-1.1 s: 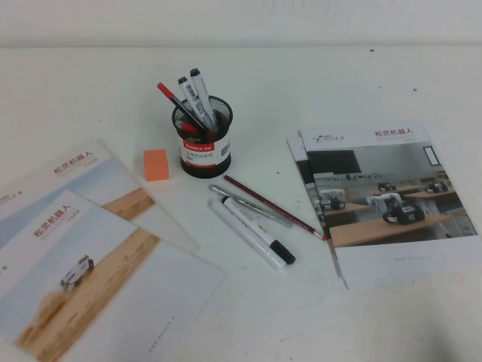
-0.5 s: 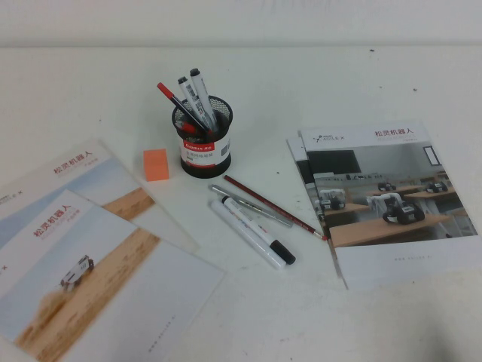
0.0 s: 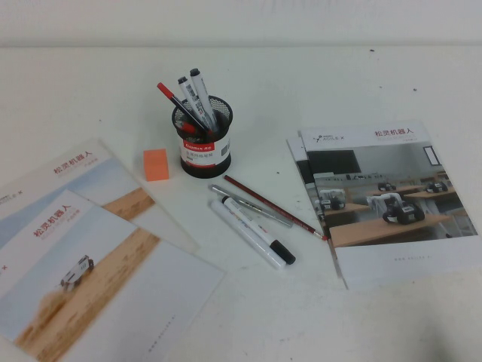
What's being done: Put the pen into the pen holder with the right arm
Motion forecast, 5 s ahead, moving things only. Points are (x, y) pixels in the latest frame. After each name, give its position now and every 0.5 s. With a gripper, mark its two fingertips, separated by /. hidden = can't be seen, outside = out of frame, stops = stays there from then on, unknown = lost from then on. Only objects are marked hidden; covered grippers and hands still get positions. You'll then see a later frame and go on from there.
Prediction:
white marker with black cap: (258, 230) (258, 230) (258, 230) (258, 230) (258, 230) (258, 230) (258, 230) (260, 229) (246, 207) (229, 164) (224, 104)
white paint pen with clear cap: (247, 234) (247, 234) (247, 234) (247, 234) (247, 234) (247, 234) (247, 234) (247, 236) (242, 239) (239, 241) (239, 241)
robot's right gripper: outside outside outside outside (365, 210)/(365, 210) (280, 212)/(289, 206) (271, 235)/(284, 224) (259, 234)/(270, 222) (260, 234)/(266, 228) (225, 161)/(234, 156) (231, 116)/(240, 110)

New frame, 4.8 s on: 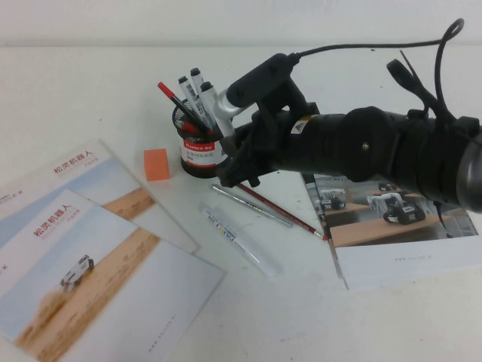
white marker with black cap: (227, 133) (219, 62) (219, 88) (218, 113) (218, 118) stops
robot's right gripper: (228, 144)/(237, 138) (214, 67)/(223, 64) (200, 80)/(209, 77) (212, 77)/(229, 72) (311, 73)/(311, 72) (437, 184)/(437, 184) outside outside outside stops

